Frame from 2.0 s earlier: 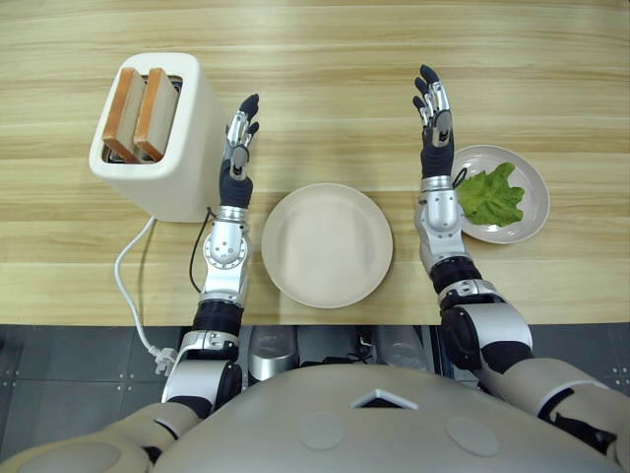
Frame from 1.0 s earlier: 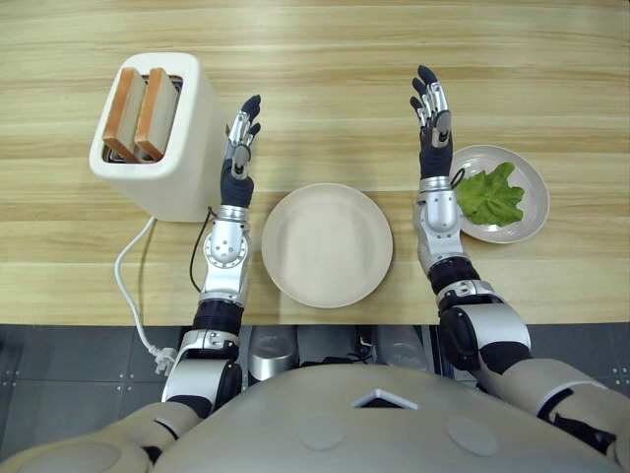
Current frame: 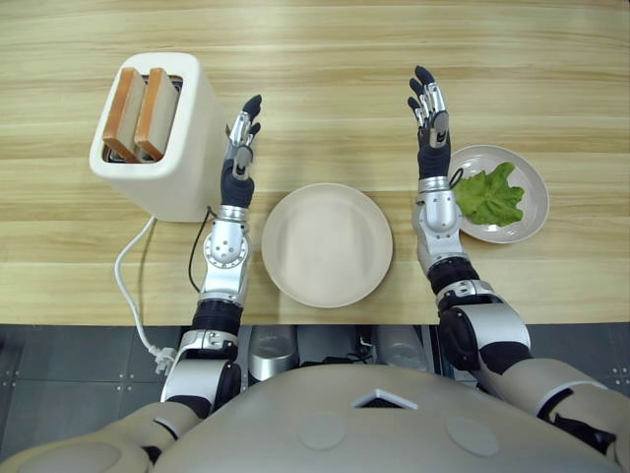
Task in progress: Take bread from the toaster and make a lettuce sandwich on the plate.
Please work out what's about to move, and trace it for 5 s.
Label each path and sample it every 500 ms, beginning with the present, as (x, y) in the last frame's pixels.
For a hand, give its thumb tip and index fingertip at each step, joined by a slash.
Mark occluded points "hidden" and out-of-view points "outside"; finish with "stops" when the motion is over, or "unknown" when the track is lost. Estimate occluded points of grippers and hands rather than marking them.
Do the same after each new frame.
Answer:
slice of bread: (127, 117) (125, 118) (124, 118) (124, 118) (123, 118) (122, 118) (116, 117) (114, 115) (111, 104) (77, 4) (329, 185)
slice of bread: (157, 115) (156, 116) (155, 116) (155, 116) (152, 116) (150, 116) (151, 116) (151, 116) (150, 116) (152, 112) (144, 118)
left robot hand: (245, 150)/(257, 97) (175, 117)/(135, 58) (134, 104)/(66, 49) (140, 119)/(77, 75) (149, 127)/(92, 88) (142, 123)/(86, 83) (122, 122)/(86, 97) (118, 128)/(95, 111) (116, 121)/(90, 102) (41, 0)/(20, 0) (310, 178)/(300, 155)
right robot hand: (442, 114)/(419, 67) (440, 116)/(417, 69) (439, 116)/(417, 70) (440, 116)/(417, 70) (441, 116)/(418, 70) (441, 117)/(418, 71) (441, 117)/(419, 71) (441, 119)/(419, 73) (440, 120)/(419, 75) (464, 107)/(460, 43) (485, 202)/(511, 138)

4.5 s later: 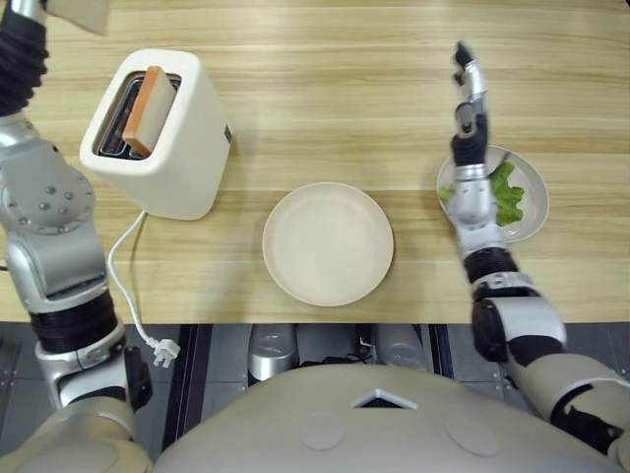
slice of bread: (77, 4) (329, 185) (326, 201) (323, 216) (322, 226) stops
slice of bread: (152, 112) (144, 118) (143, 119) (142, 120) (142, 120) (141, 119) stops
green lettuce leaf: (487, 196) (479, 191) (479, 186) (479, 181) (467, 168) (417, 172) (336, 222) (309, 212) (303, 246) stops
large beige plate: (328, 244) (325, 243) (322, 240) (319, 236) (317, 234) stops
left robot hand: (41, 0)/(20, 0) (310, 178)/(300, 155) (310, 181)/(303, 156) (310, 183)/(306, 157) (311, 182)/(309, 152) (279, 152)/(265, 108) (197, 88)/(150, 18) (165, 98)/(126, 35) (162, 94)/(121, 33) (157, 100)/(112, 44) (160, 98)/(115, 43)
right robot hand: (464, 107)/(460, 43) (485, 202)/(511, 138) (487, 201)/(503, 151) (489, 199)/(495, 164) (485, 186)/(479, 159) (444, 180)/(426, 155) (363, 210)/(336, 196) (334, 218)/(308, 162) (343, 202)/(316, 141) (346, 246)/(310, 185) (337, 247)/(314, 212)

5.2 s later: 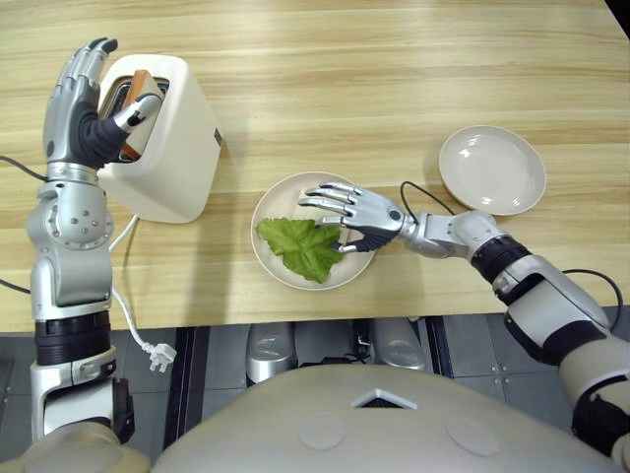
slice of bread: (140, 115) (140, 115) (140, 115) (140, 115) (140, 115) (140, 115) (139, 114) (136, 113) (89, 46) (261, 138) (325, 192)
green lettuce leaf: (303, 246) (309, 240) (315, 232) (322, 214) (313, 218) stops
left robot hand: (160, 98)/(116, 42) (162, 99)/(118, 44) (163, 101)/(121, 46) (164, 104)/(124, 50) (165, 104)/(125, 50) (148, 95)/(92, 39) (150, 120)/(114, 90) (143, 130)/(120, 105) (53, 48)/(38, 25) (238, 122)/(229, 99) (313, 169)/(312, 150)
right robot hand: (334, 247)/(316, 223) (340, 234)/(324, 216) (345, 218)/(331, 205) (349, 196)/(337, 181) (343, 220)/(319, 163) (363, 191)/(341, 126) (371, 195)/(350, 129) (373, 199)/(354, 135) (373, 198)/(356, 133) (409, 228)/(377, 134) (393, 285)/(335, 201)

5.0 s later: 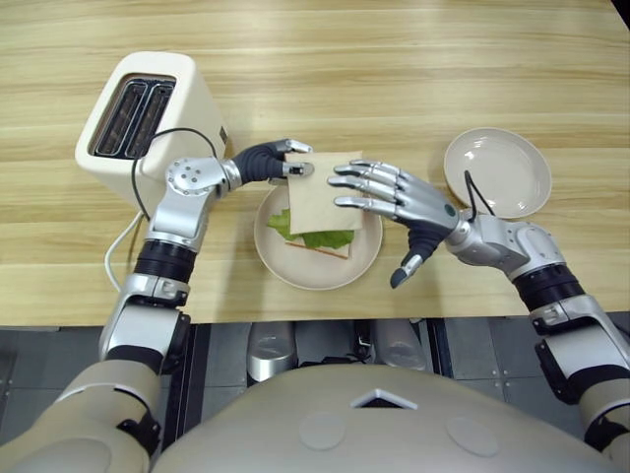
slice of bread: (322, 224) (322, 224) (322, 224) (323, 214) (320, 205) (318, 201) (323, 200) (328, 198) (366, 200) (365, 195) (369, 196)
slice of bread: (325, 192) (322, 217) (325, 221) (323, 215) (322, 202) (319, 198) (324, 197) (329, 196) (366, 198) (365, 193) (369, 194)
green lettuce leaf: (315, 218) (315, 218) (315, 218) (314, 207) (312, 199) (307, 196) (310, 194) (312, 191) (351, 190) stops
large beige plate: (318, 231) (318, 231) (318, 231) (318, 222) (314, 213) (311, 208) (314, 206) (316, 204) (355, 204) (357, 203) (361, 204)
left robot hand: (313, 169)/(312, 150) (314, 192)/(317, 177) (319, 198)/(322, 184) (322, 188)/(317, 178) (297, 131)/(322, 141) (277, 133)/(308, 139) (296, 116)/(306, 82) (315, 100)/(303, 25) (267, 111)/(270, 65) (287, 142)/(299, 111) (297, 220)/(317, 212)
right robot hand: (393, 285)/(335, 201) (371, 311)/(310, 245) (359, 305)/(307, 247) (346, 280)/(302, 231) (349, 266)/(304, 217) (343, 260)/(300, 211) (341, 252)/(310, 211) (339, 243)/(320, 212) (381, 224)/(371, 216) (407, 185)/(400, 174) (425, 245)/(420, 237)

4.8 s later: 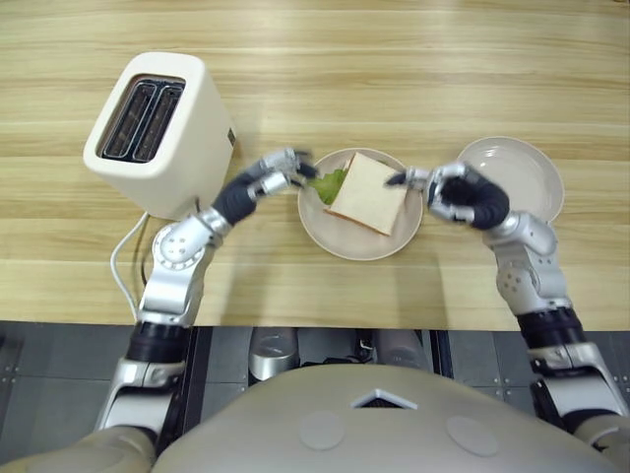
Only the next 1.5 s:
slice of bread: (368, 195) (370, 196) (363, 175) (356, 155)
slice of bread: (368, 193) (370, 194) (364, 172) (357, 151)
green lettuce leaf: (351, 186) (353, 187) (348, 167) (343, 147)
large beige plate: (360, 204) (361, 205) (356, 181) (351, 157)
left robot hand: (294, 180)/(317, 172) (301, 279)/(316, 272) (312, 249)/(322, 242) (322, 220)/(328, 213)
right robot hand: (433, 208)/(429, 198) (413, 300)/(407, 295) (399, 266)/(392, 262) (384, 233)/(377, 229)

